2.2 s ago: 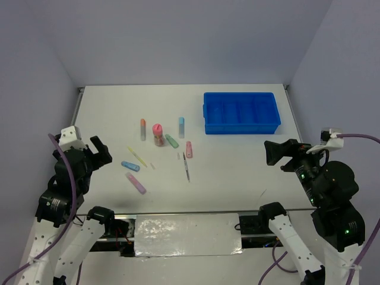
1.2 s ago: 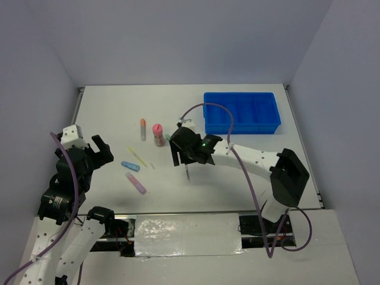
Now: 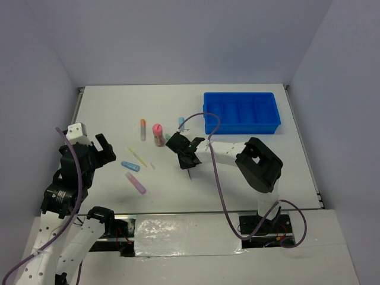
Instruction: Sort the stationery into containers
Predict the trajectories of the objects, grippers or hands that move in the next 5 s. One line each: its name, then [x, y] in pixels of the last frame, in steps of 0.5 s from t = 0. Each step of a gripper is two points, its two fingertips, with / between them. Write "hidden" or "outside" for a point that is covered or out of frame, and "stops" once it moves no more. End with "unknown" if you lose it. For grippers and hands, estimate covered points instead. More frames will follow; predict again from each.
dark blue pen: [188, 166] [198, 161] [218, 148] [229, 153] [228, 154] [226, 155] [225, 156] [223, 157] [213, 160] [189, 164] [174, 165]
clear pen cap: hidden [179, 156] [179, 156] [179, 156] [179, 156] hidden hidden hidden hidden [169, 130] [167, 133]
robot's left gripper: [87, 152]/[110, 145] [105, 147]/[126, 142] [158, 151]/[178, 150] [171, 150]/[187, 149] [169, 152]/[182, 150] [168, 157]/[180, 156] [172, 157]/[179, 156] [175, 156]/[177, 156] [177, 138]/[179, 138] [166, 131]/[167, 131] [167, 134]/[167, 134]
robot's right gripper: [187, 166]/[188, 166] [194, 160]/[195, 160] [223, 147]/[224, 147] [229, 153]/[230, 153] [228, 154]/[229, 154] [225, 155]/[226, 155] [225, 156]/[226, 156] [225, 155]/[226, 155] [214, 160]/[215, 160] [185, 167]/[186, 166] [174, 165]/[174, 165]

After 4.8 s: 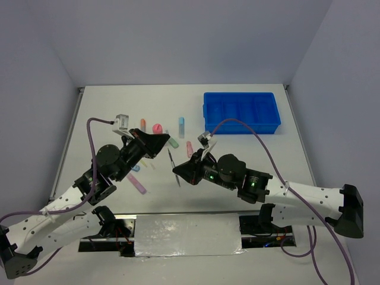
dark blue pen: [174, 167] [174, 161] [173, 160] [173, 159] [173, 158] [173, 157] [174, 155] [172, 152] [172, 149] [172, 151] [173, 154]
robot's left gripper: [167, 134]/[168, 134] [166, 134]/[167, 134] [167, 134]/[167, 134] [167, 135]/[167, 135] [167, 134]/[168, 134] [167, 134]/[168, 134] [165, 135]/[166, 135] [166, 133]/[167, 133] [169, 133]/[171, 133] [175, 137]/[175, 137] [174, 138]/[181, 148]
robot's right gripper: [174, 168]/[174, 167] [173, 162]/[174, 161] [173, 161]/[174, 160] [173, 160]/[173, 160] [173, 158]/[174, 157] [173, 157]/[174, 156] [174, 155]/[175, 154] [172, 151]/[172, 150] [170, 148]/[171, 148] [168, 150]/[171, 147] [166, 153]/[167, 153]

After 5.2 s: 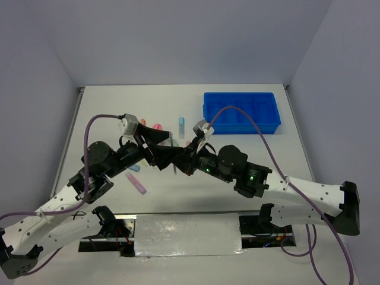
dark blue pen: [173, 154] [175, 153] [176, 154] [179, 154] [182, 146] [196, 118] [208, 95] [212, 107] [214, 111] stops
clear pen cap: [171, 137] [172, 135] [172, 136] [173, 137] [176, 130] [192, 108] hidden hidden hidden [212, 105] [212, 105]
robot's left gripper: [171, 133]/[182, 148] [171, 130]/[179, 137] [177, 135]/[178, 136] [178, 140]/[179, 141] [176, 134]/[178, 134] [97, 106]/[116, 94] [105, 148]/[128, 146] [103, 155]/[125, 153] [103, 155]/[125, 153] [92, 160]/[115, 153] [84, 157]/[104, 144]
robot's right gripper: [167, 155]/[168, 154] [169, 154]/[169, 153] [169, 154]/[170, 153] [174, 155]/[175, 154] [175, 150]/[176, 149] [194, 118]/[196, 118] [207, 95]/[208, 95] [213, 106]/[214, 106] [209, 108]/[222, 108] [178, 112]/[193, 108] [151, 161]/[160, 154]

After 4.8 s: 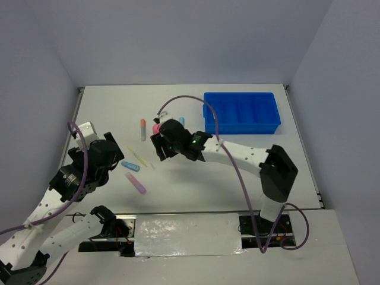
yellow pen: [137, 157] [137, 157] [137, 157] [137, 157] [133, 148] [193, 129] [218, 158] [219, 167] [216, 167] [214, 167] [203, 176]
robot's left gripper: [91, 157]/[114, 147] [83, 155]/[104, 143] [88, 153]/[109, 143] [90, 152]/[111, 142] [91, 151]/[113, 142] [113, 148]/[131, 140] [139, 166]/[156, 157] [145, 164]/[156, 158] [146, 167]/[154, 163] [150, 165]/[152, 165] [152, 154]/[154, 153]
robot's right gripper: [158, 153]/[170, 146] [137, 156]/[144, 150] [135, 156]/[141, 151] [137, 157]/[138, 155] [136, 151]/[136, 151] [186, 122]/[187, 122] [220, 161]/[221, 161] [219, 168]/[220, 168] [216, 168]/[217, 167] [215, 168]/[216, 168] [205, 174]/[205, 174]

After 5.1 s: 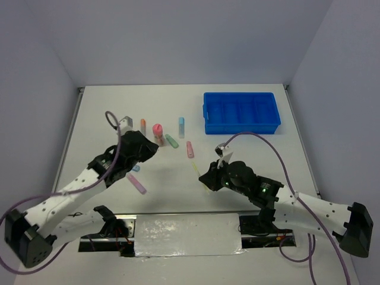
yellow pen: [201, 178] [179, 171] [172, 168] [170, 168] [170, 167] [170, 166] [168, 164] [169, 164] [168, 162] [169, 157] [168, 158]
robot's left gripper: [154, 146]/[156, 145] [164, 141]/[164, 141] [159, 140]/[160, 140] [160, 140]/[160, 140] [160, 141]/[161, 141] [160, 141]/[161, 141] [160, 141]/[161, 141] [160, 142]/[161, 142] [162, 143]/[163, 143] [166, 143]/[167, 143] [169, 147]/[170, 148]
robot's right gripper: [200, 176]/[201, 176] [178, 170]/[179, 170] [172, 169]/[173, 169] [171, 169]/[172, 168] [171, 167]/[172, 166] [170, 168]/[171, 168] [169, 167]/[170, 166] [169, 165]/[170, 164] [169, 162]/[170, 161] [168, 156]/[169, 156] [164, 159]/[167, 157]

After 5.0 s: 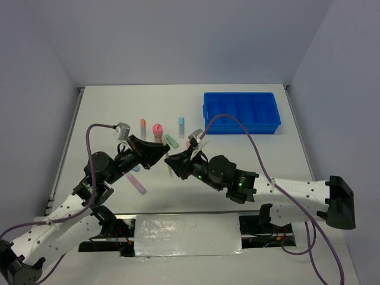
yellow pen: [167, 157] [170, 166] [170, 163] [170, 163] [168, 162] [167, 156] [173, 150] [210, 107] [212, 109] [216, 113] hidden
pale translucent pen cap: [163, 140] [169, 148] [168, 145] [166, 144] [163, 142] [159, 138] [167, 134] [209, 91] hidden hidden hidden
robot's left gripper: [168, 145]/[169, 146] [172, 153]/[174, 156] [168, 141]/[172, 148] [170, 143]/[170, 144] [168, 144]/[168, 145] [162, 140]/[162, 140] [141, 131]/[154, 132] [88, 137]/[110, 134] [99, 157]/[119, 162] [100, 157]/[120, 162] [87, 159]/[109, 157]
robot's right gripper: [165, 159]/[167, 157] [163, 163]/[164, 162] [163, 163]/[164, 162] [163, 165]/[164, 164] [162, 163]/[163, 162] [161, 157]/[162, 156] [165, 150]/[166, 149] [207, 107]/[209, 106] [213, 97]/[215, 97] [207, 104]/[219, 103] [180, 119]/[199, 115]

